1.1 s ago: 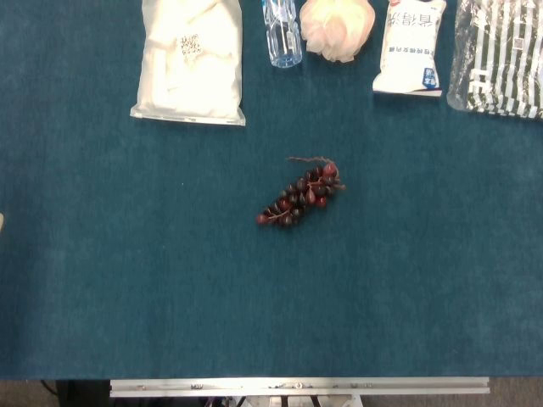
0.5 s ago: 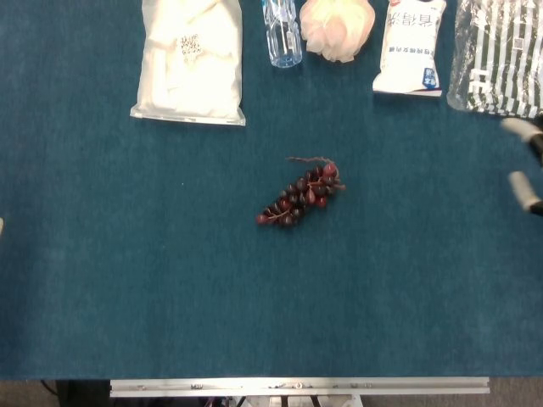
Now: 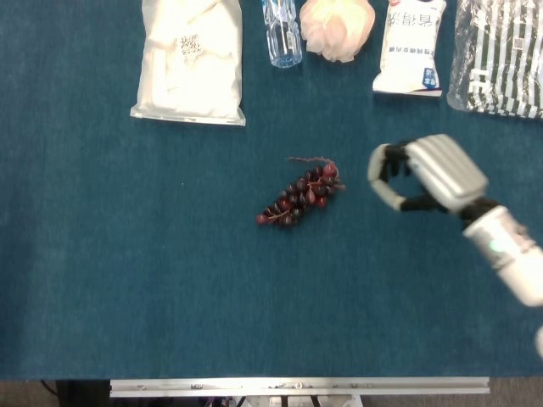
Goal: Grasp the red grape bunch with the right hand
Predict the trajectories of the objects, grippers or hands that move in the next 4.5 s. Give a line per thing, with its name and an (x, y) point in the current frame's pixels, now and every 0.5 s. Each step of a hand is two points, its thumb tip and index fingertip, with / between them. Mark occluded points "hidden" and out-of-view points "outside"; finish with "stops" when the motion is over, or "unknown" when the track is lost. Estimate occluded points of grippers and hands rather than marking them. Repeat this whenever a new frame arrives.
right robot hand: (374, 183)/(372, 177) (298, 184)/(296, 179) (271, 195)/(271, 191) (270, 201)/(269, 196) (275, 201)/(274, 196) (274, 200)/(274, 195) (288, 197)/(287, 192) (288, 199)/(287, 194) (380, 175)/(378, 169) outside

